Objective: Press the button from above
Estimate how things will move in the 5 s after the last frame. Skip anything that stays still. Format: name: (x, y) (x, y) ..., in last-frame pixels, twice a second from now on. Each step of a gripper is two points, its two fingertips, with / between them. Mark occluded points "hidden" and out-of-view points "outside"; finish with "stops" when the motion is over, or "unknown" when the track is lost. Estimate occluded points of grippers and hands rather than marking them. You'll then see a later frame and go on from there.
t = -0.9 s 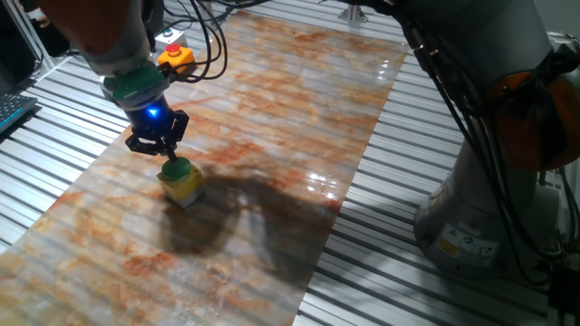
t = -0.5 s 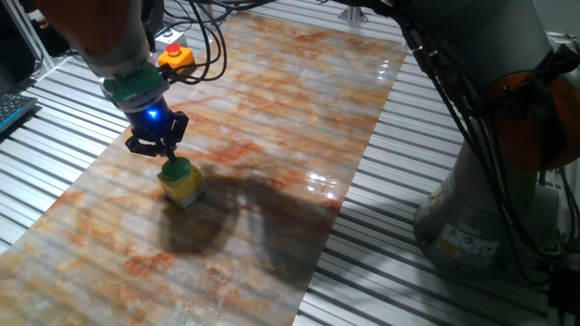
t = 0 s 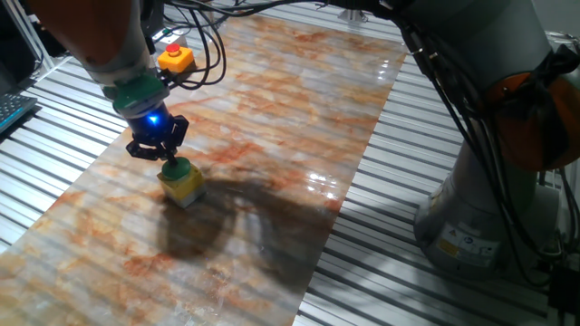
gripper: (171, 163)/(171, 163) (172, 164)/(172, 164) (172, 165)/(172, 165) (172, 165)/(172, 165) (172, 166)/(172, 166) (173, 166)/(173, 166) (173, 161)/(173, 161) (174, 155)/(174, 155) (175, 153)/(175, 153) (176, 148)/(176, 148) (177, 147)/(177, 147)

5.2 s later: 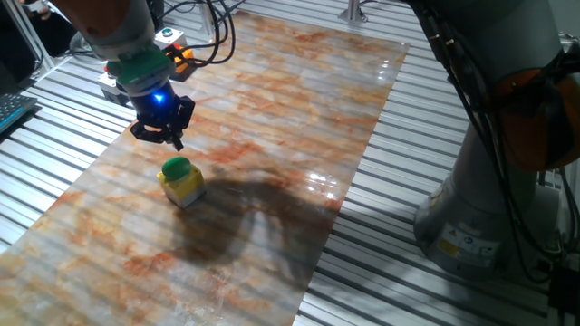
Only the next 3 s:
gripper: (177, 147)/(177, 147) (177, 146)/(177, 146) (179, 143)/(179, 143) (180, 134)/(180, 134) (180, 130)/(180, 130) stops

